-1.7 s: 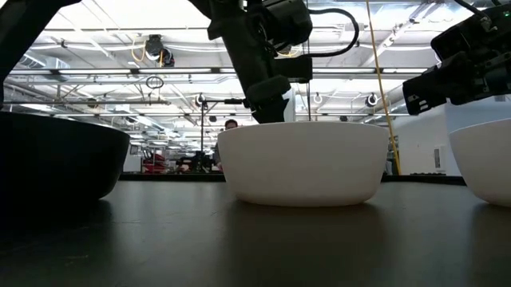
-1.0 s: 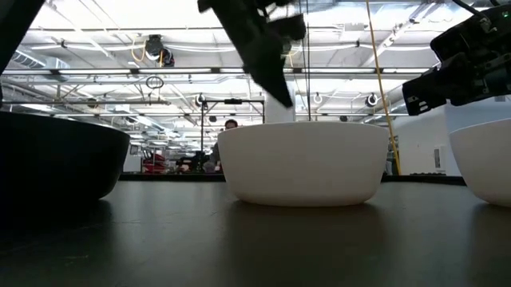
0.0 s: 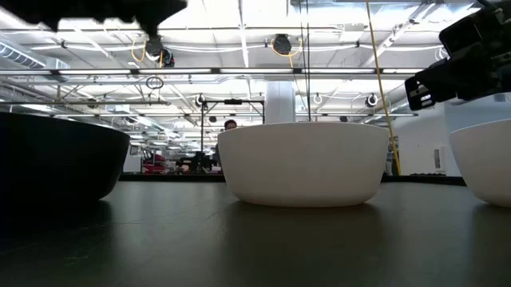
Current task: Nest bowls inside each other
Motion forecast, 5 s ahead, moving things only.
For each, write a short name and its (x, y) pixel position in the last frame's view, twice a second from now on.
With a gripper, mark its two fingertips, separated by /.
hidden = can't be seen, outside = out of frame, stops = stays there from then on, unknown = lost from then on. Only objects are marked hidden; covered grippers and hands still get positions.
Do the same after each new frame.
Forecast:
left gripper: (153, 38)/(158, 24) (150, 67)/(150, 58) (148, 87)/(145, 81) (147, 93)/(144, 88) (147, 95)/(144, 90) (148, 91)/(145, 85) (148, 86)/(145, 81) (148, 85)/(145, 80) stops
right gripper: (411, 110)/(405, 82) (411, 108)/(405, 79) (411, 107)/(405, 78) (412, 110)/(405, 81) (416, 101)/(409, 72) (422, 73)/(416, 43) (422, 59)/(405, 34) (475, 78)/(440, 68) (507, 92)/(469, 87) (509, 102)/(481, 98) (509, 119)/(489, 114)

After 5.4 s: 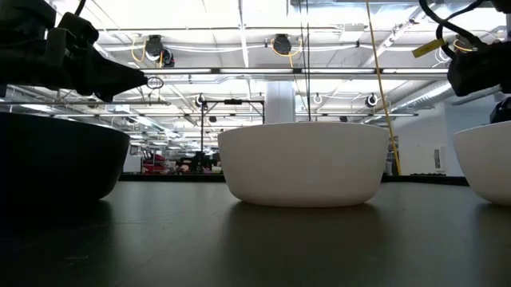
white bowl: (504, 162) (506, 153) (504, 120) (503, 97) (491, 79) (469, 53) (451, 44) (436, 38) (435, 14) (408, 16) (366, 33)
right gripper: (509, 137)/(495, 132) (509, 137)/(496, 133) (509, 110)/(499, 107) (509, 85)/(504, 83) (501, 67)/(495, 65) (484, 46)/(477, 43) (461, 44)/(456, 40) (443, 41)/(439, 36) (439, 24)/(435, 20) (415, 26)/(411, 21) (376, 42)/(373, 37)

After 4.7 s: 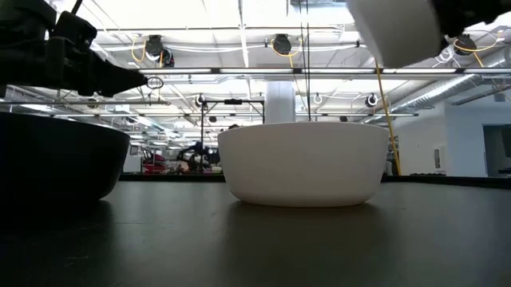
white bowl: (394, 21) (347, 41) (306, 61) (290, 85) (289, 118) (293, 115) hidden hidden hidden hidden hidden
left gripper: (148, 81)/(145, 77) (148, 84)/(145, 80) (148, 87)/(145, 83) (148, 88)/(145, 84) (148, 88)/(145, 84) (148, 88)/(145, 84) (148, 88)/(145, 84) (148, 92)/(145, 88) stops
right gripper: (402, 29)/(399, 24) (358, 51)/(355, 46) (320, 72)/(316, 68) (302, 93)/(299, 89) (304, 124)/(300, 121) (305, 120)/(301, 117) (308, 144)/(304, 141) (311, 143)/(306, 140) (315, 143)/(309, 140) (309, 144)/(306, 140) (307, 123)/(310, 118)

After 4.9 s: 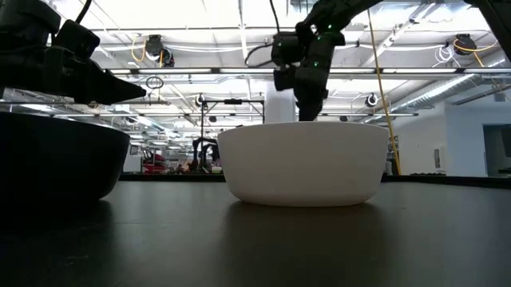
left gripper: (147, 94)/(144, 89) (146, 98)/(143, 93) (147, 96)/(144, 91) (148, 90)/(145, 85) (148, 87)/(145, 82) (148, 89)/(144, 84) (145, 93)/(142, 88) (144, 90)/(140, 84) (144, 82)/(136, 70) (93, 118)/(93, 109) (51, 147)/(73, 141)
right gripper: (304, 134)/(304, 128) (316, 81)/(336, 78) (341, 64)/(369, 71) (373, 70)/(403, 92) (392, 78)/(420, 109) (389, 87)/(414, 116) (385, 98)/(414, 120) (385, 103)/(414, 122) (389, 104)/(414, 123) (390, 109)/(415, 126) (390, 110)/(415, 127)

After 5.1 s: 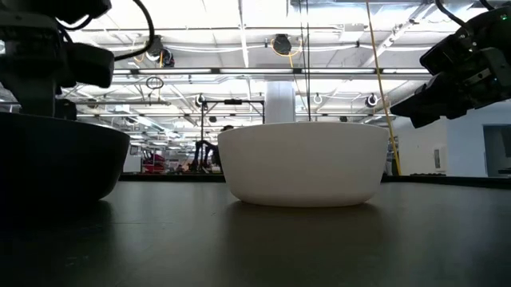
black bowl: (42, 159) (48, 149) (54, 139) (80, 107) (120, 70) (125, 70) (142, 69) (194, 64) (245, 59) (280, 66) (289, 89)
left gripper: (44, 151)/(70, 147) (49, 140)/(69, 136) (53, 128)/(68, 126) (76, 101)/(84, 99) (112, 74)/(116, 70) (124, 80)/(126, 75) (145, 83)/(146, 79) (193, 81)/(194, 76) (241, 78)/(242, 74) (273, 84)/(274, 80) (279, 104)/(281, 100)

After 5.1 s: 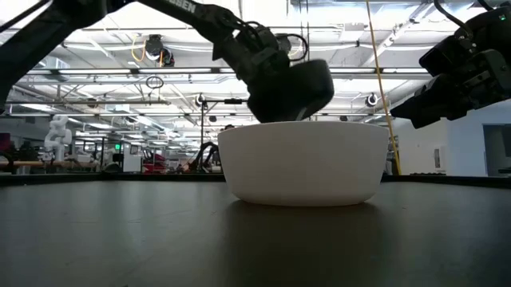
white bowl: hidden (294, 140) (270, 133) (261, 128) stops
black bowl: (291, 92) (285, 107) (267, 119) (260, 123) stops
left gripper: (280, 107)/(282, 103) (271, 116)/(273, 113) (255, 125)/(258, 121) (255, 127)/(257, 123) (274, 105)/(268, 98) (249, 55)/(256, 48) (176, 51)/(201, 46) (157, 80)/(167, 71) (159, 91)/(157, 78) (145, 110)/(144, 99) (142, 116)/(143, 106)
right gripper: (390, 112)/(415, 128) (388, 107)/(414, 125) (388, 107)/(414, 125) (388, 107)/(414, 126) (389, 110)/(415, 127) (389, 112)/(416, 129) (390, 111)/(416, 129) (391, 110)/(415, 128) (391, 108)/(415, 128) (390, 106)/(414, 126) (390, 95)/(407, 104)

